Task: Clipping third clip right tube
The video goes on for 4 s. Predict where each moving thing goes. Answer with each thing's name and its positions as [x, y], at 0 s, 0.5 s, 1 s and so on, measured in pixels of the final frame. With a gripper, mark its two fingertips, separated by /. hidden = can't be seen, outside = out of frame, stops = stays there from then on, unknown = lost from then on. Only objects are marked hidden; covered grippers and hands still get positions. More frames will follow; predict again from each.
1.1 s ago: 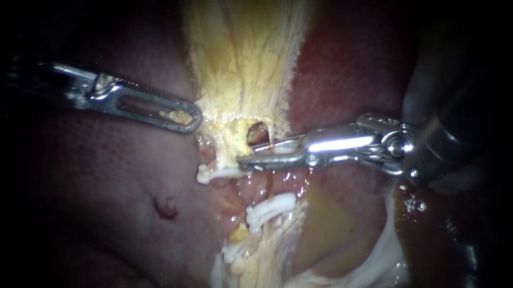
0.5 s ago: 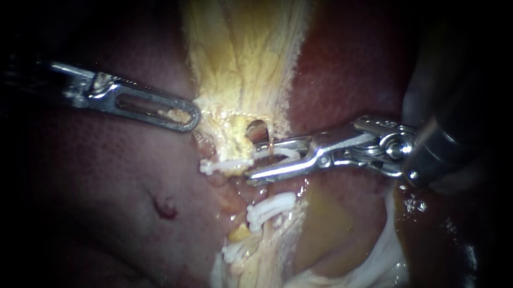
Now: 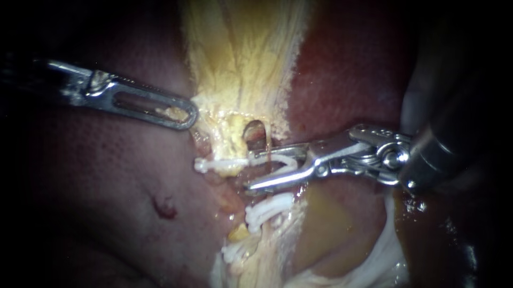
white surgical clip: [269, 168] [280, 174] [274, 175] [260, 175] [261, 163] [264, 168] [264, 167] stops
right gripper: [241, 158]/[244, 189] [255, 163]/[255, 194] [246, 164]/[250, 197] [228, 165]/[236, 198] [229, 152]/[237, 184] [231, 158]/[239, 191] [230, 155]/[238, 190] [231, 158]/[237, 184] [233, 164]/[237, 177]

